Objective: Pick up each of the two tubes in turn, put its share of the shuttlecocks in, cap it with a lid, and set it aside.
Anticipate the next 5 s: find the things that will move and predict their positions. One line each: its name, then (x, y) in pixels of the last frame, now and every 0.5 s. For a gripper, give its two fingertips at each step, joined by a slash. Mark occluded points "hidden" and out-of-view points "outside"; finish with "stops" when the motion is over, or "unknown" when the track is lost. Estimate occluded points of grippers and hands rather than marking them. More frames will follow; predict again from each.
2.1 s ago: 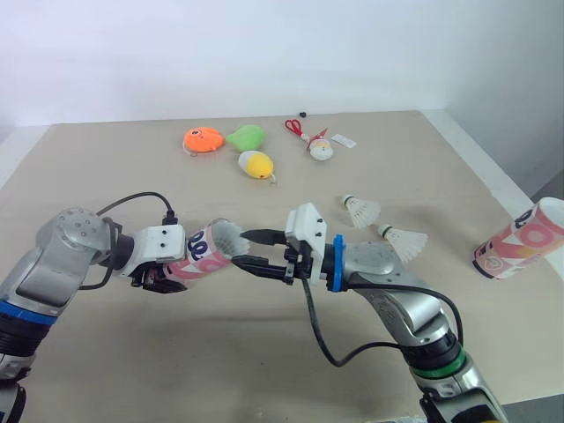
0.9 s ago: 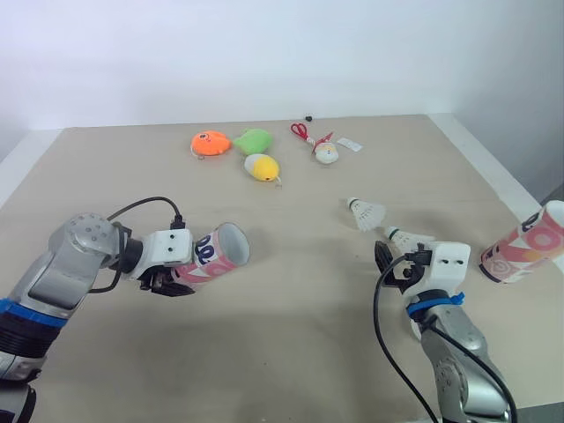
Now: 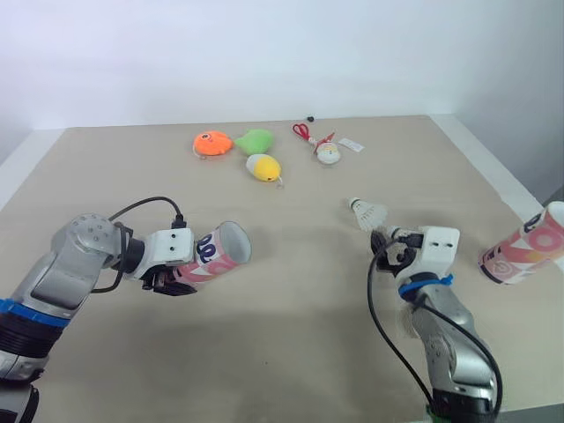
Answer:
white feather shuttlecock: (412, 242) (413, 241) (337, 226) (258, 241) (233, 246) hidden hidden hidden hidden hidden hidden
white feather shuttlecock: (368, 213) (368, 213) (369, 214) (370, 214) (370, 214) (370, 214) (370, 214) (311, 222) (258, 238) hidden hidden
right gripper: (374, 231)/(411, 230) (393, 236)/(403, 233) (315, 228)/(323, 221) (257, 247)/(269, 231) (277, 240)/(302, 212) (342, 232)/(377, 228) (349, 211)/(372, 208) (301, 228)/(309, 224) (252, 256)/(261, 232) (240, 263)/(249, 234) (235, 256)/(238, 238)

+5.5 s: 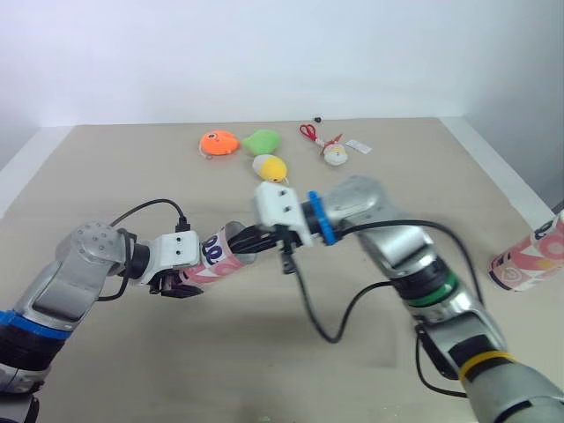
pink patterned tube: (217, 256) (281, 239) (289, 249) (288, 249) (287, 248) (289, 248) stops
white feather shuttlecock: hidden (288, 220) (291, 234) (290, 233) (289, 232) (291, 232) (294, 233) hidden hidden hidden (294, 233)
round white plastic lid: hidden (452, 343) (452, 343) (428, 308) (405, 273) (353, 235) (297, 216) (296, 224) (295, 225) (297, 219) (301, 213)
left gripper: (204, 292)/(194, 260) (286, 282)/(274, 251) (305, 280)/(285, 254) stops
right gripper: (229, 249)/(228, 242) (335, 255)/(336, 237) (419, 314)/(423, 275) (407, 284)/(410, 258) (396, 253)/(398, 242) (350, 218)/(352, 213) (291, 198)/(293, 192) (289, 209)/(290, 203) (289, 211)/(290, 205) (289, 202)/(290, 196) (290, 195)/(291, 188)

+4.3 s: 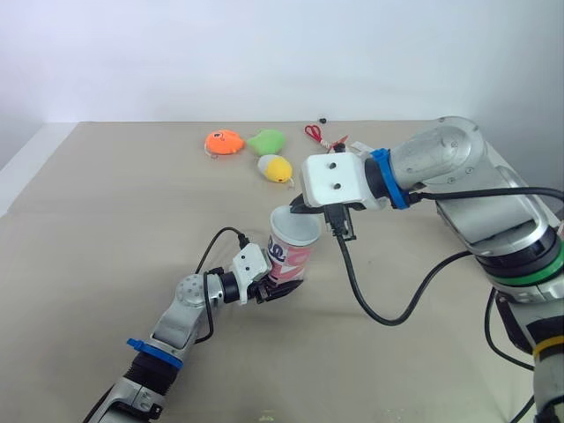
pink patterned tube: (292, 248) (292, 248) (292, 248) (291, 248) (291, 249) (291, 249) (288, 249) (285, 250) (279, 250) (276, 250) (273, 250)
round white plastic lid: (295, 226) (299, 208) (305, 220) (299, 223) (293, 226) (294, 226) (293, 225) (289, 225) (284, 226) (279, 225) (276, 224)
left gripper: (304, 280)/(285, 252) (304, 280)/(285, 252) (305, 280)/(286, 252) (305, 280)/(286, 252) (305, 280)/(285, 253) (305, 280)/(285, 253) (301, 279)/(283, 252) (298, 281)/(280, 254) (293, 282)/(275, 255) (291, 281)/(272, 254) (289, 281)/(270, 253)
right gripper: (289, 211)/(291, 205) (288, 189)/(289, 182) (293, 204)/(294, 197) (286, 209)/(287, 203) (279, 215)/(279, 209) (279, 217)/(279, 211) (276, 214)/(277, 209) (272, 215)/(274, 210) (267, 216)/(269, 211) (262, 216)/(264, 211) (258, 216)/(259, 211)

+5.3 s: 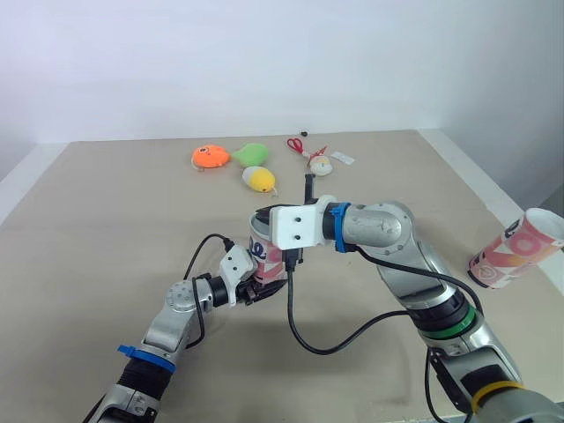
pink patterned tube: (271, 249) (271, 249) (278, 249) (287, 246) (291, 246) (291, 249) (290, 251) (289, 252) (285, 254) (290, 251) (322, 228)
round white plastic lid: (274, 224) (274, 224) (279, 227) (289, 224) (294, 224) (294, 227) (294, 230) (291, 232) (288, 234) (293, 231) (331, 207)
left gripper: (287, 280)/(269, 253) (288, 280)/(269, 253) (296, 281)/(276, 254) (304, 278)/(284, 250) (308, 279)/(288, 250) (307, 282)/(288, 253) (306, 284)/(287, 256) (299, 289)/(282, 258) (274, 304)/(264, 266) (271, 309)/(262, 269) (280, 276)/(267, 237)
right gripper: (256, 217)/(256, 211) (255, 217)/(256, 211) (257, 222)/(260, 183) (268, 222)/(269, 202) (280, 227)/(281, 221) (284, 232)/(285, 226) (286, 226)/(287, 221) (309, 222)/(314, 202) (309, 279)/(319, 243) (285, 296)/(301, 262) (297, 267)/(317, 245)

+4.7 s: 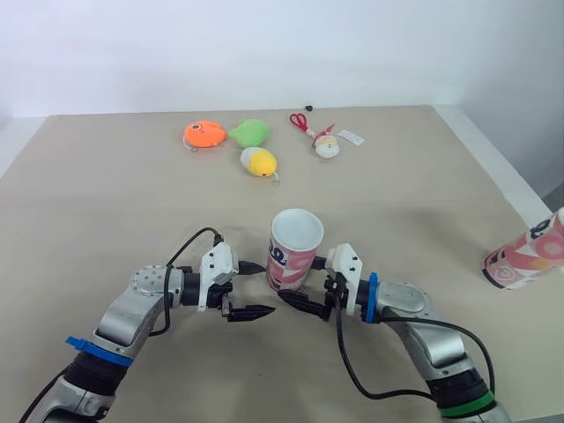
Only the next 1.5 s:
pink patterned tube: (293, 250) (340, 214) (437, 209) (462, 215)
round white plastic lid: (297, 229) (354, 192) (458, 182) (490, 186)
left gripper: (276, 308)/(266, 270) (283, 255)/(268, 215) (317, 243)/(301, 203) (320, 248)/(304, 208)
right gripper: (277, 293)/(295, 260) (310, 251)/(332, 234) (397, 233)/(426, 225) (417, 237)/(450, 229)

